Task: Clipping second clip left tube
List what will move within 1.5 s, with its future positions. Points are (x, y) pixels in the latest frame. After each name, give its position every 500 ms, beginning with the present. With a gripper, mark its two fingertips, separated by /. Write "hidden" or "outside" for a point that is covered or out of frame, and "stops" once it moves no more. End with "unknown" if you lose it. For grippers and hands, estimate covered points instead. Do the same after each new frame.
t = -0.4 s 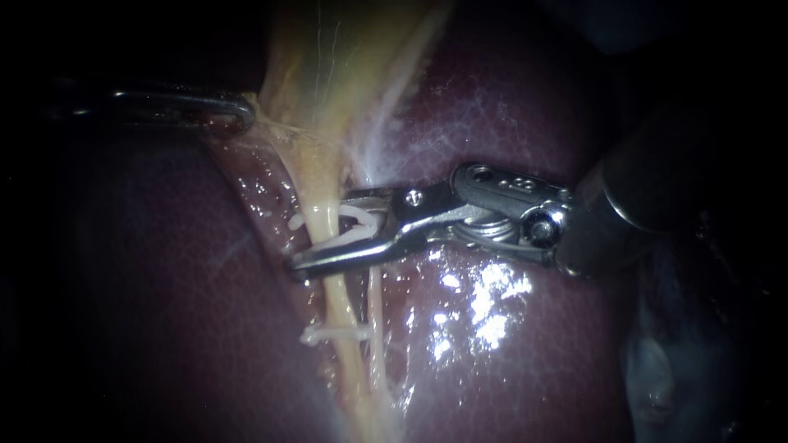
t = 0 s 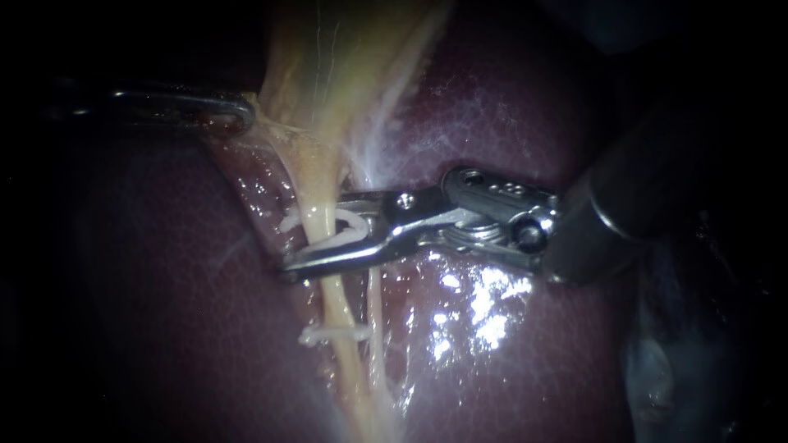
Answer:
white plastic clip: (326, 231) (316, 266) (321, 313) (319, 318)
right gripper: (282, 268)/(289, 212) (276, 304)/(275, 251) (283, 354)/(281, 298) (272, 348)/(274, 319)

